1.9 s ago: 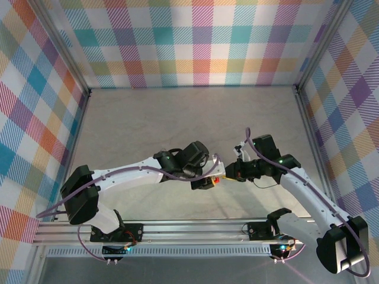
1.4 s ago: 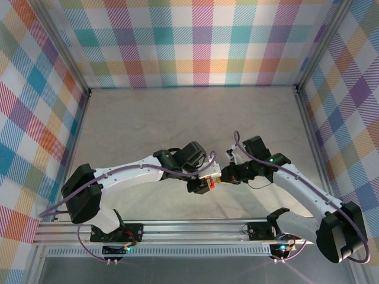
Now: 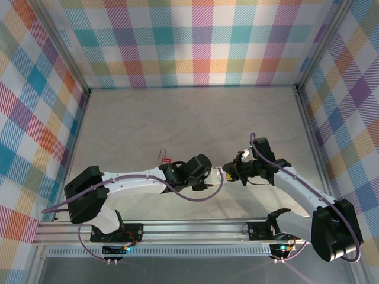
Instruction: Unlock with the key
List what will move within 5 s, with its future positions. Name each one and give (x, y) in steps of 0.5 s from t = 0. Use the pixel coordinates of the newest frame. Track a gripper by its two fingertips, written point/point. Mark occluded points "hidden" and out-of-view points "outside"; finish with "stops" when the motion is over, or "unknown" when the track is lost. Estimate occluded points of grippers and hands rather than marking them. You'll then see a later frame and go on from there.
robot's left gripper: (213, 171)/(213, 178) (216, 170)/(217, 177) (213, 168)/(214, 176) (209, 167)/(210, 175) (205, 173)/(205, 180) (209, 170)/(209, 176) (209, 166)/(209, 173) (212, 174)/(209, 180) (213, 151)/(213, 170) (155, 124)/(174, 139) (129, 138)/(153, 146)
robot's right gripper: (218, 174)/(218, 174) (221, 168)/(226, 179) (231, 164)/(240, 175) (232, 160)/(243, 162) (236, 159)/(250, 160) (238, 162)/(252, 163) (238, 160)/(252, 160) (239, 158)/(254, 158) (242, 155)/(259, 157) (221, 167)/(238, 168) (206, 183)/(220, 174)

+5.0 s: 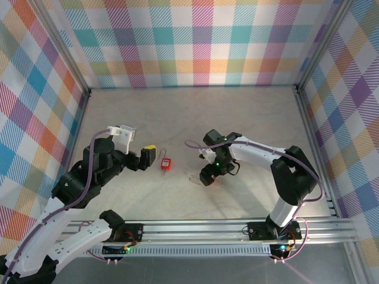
red padlock with key: (207, 178) (207, 178) (207, 177) (207, 175) (206, 172) (204, 168) (201, 163) (199, 160) stops
robot's left gripper: (129, 138)/(153, 146) (124, 140)/(149, 147) (123, 140)/(148, 148) (123, 140)/(148, 148) (126, 140)/(150, 149) (128, 141)/(152, 150) (128, 144)/(151, 153) (128, 144)/(151, 154) (129, 145)/(152, 154) (130, 143)/(153, 150) (133, 142)/(156, 145)
robot's right gripper: (206, 183)/(220, 174) (205, 181)/(217, 171) (207, 180)/(214, 173) (207, 177)/(212, 174) (204, 173)/(211, 172) (201, 166)/(208, 166) (196, 163)/(203, 164) (196, 161)/(203, 162) (195, 161)/(204, 162) (190, 152)/(206, 155) (212, 147)/(234, 147)

